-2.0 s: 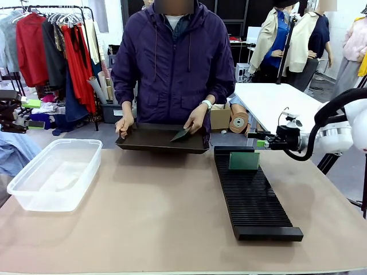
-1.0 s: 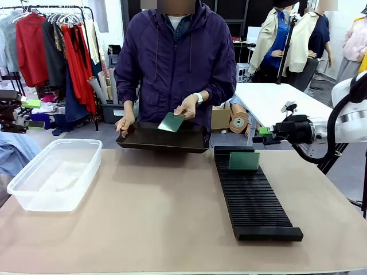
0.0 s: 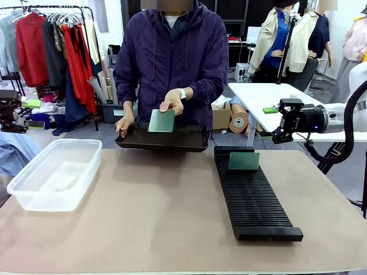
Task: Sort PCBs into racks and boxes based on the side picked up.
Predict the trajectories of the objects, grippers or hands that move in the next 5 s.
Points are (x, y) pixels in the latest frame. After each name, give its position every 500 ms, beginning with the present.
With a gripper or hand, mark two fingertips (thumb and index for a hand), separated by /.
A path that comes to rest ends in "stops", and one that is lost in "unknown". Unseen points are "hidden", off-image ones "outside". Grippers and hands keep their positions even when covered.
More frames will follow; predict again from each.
green circuit board: (162, 121) (159, 124) (162, 122) (160, 123) (157, 123) (159, 125) stops
robot's left gripper: (40, 105)/(43, 124) (40, 105)/(43, 124) (40, 105)/(43, 124) (48, 107)/(51, 125) (80, 106)/(81, 123) (110, 106)/(111, 121) (127, 110)/(128, 124) (139, 116)/(141, 130) (150, 117)/(152, 132) (156, 117)/(157, 131) (159, 120)/(160, 129)

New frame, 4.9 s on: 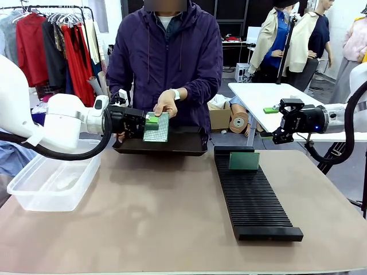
green circuit board: (157, 127) (158, 127) (157, 127) (157, 128) (157, 128) (157, 128) (157, 128) (157, 128) (157, 128) (157, 128) (146, 126)
hand on the right: (157, 115)/(164, 117) (158, 115)/(165, 117) (158, 116)/(165, 118) (158, 117)/(165, 118) (158, 117)/(165, 119) (158, 116)/(166, 119) (190, 122)/(195, 130) (206, 131)/(209, 136) (203, 133)/(206, 137) stops
robot's left gripper: (158, 119)/(159, 130) (161, 124)/(161, 127) (161, 125)/(161, 126) (161, 125)/(161, 126) (161, 126)/(161, 126) (161, 126)/(161, 126) (161, 126)/(161, 126) (161, 126)/(161, 126) (161, 126)/(161, 126) (161, 126)/(161, 126) (151, 123)/(151, 123)

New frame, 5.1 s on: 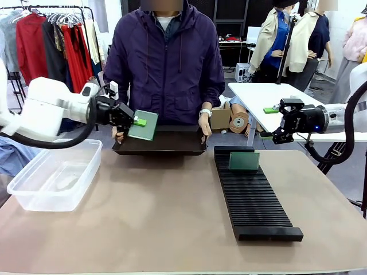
green circuit board: (143, 125) (112, 131) (87, 134) (66, 150) (63, 158) (68, 166) (72, 171) (73, 175) (72, 179) (71, 182) (71, 184)
hand on the left: (118, 135)/(113, 137) (126, 132)/(121, 135) (123, 134)/(118, 136) (119, 135)/(114, 137) (119, 135)/(113, 137) (120, 136)/(115, 138) stops
hand on the right: (206, 135)/(208, 139) (213, 135)/(215, 137) (211, 136)/(214, 138) (208, 136)/(210, 139) (207, 137)/(209, 140) (208, 138)/(210, 140) stops
robot's left gripper: (147, 123)/(147, 123) (117, 129)/(117, 129) (90, 134)/(90, 134) (70, 150)/(69, 150) (67, 158)/(66, 158) (71, 166)/(70, 166) (77, 173)/(77, 174) (79, 176)/(77, 177) (82, 171)/(71, 175) (76, 162)/(58, 166) (75, 155)/(55, 158)

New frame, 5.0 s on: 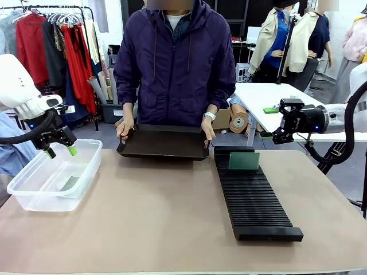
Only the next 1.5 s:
robot's left gripper: (75, 155)/(55, 158) (75, 155)/(55, 158) (81, 136)/(66, 145) (89, 114)/(82, 130)

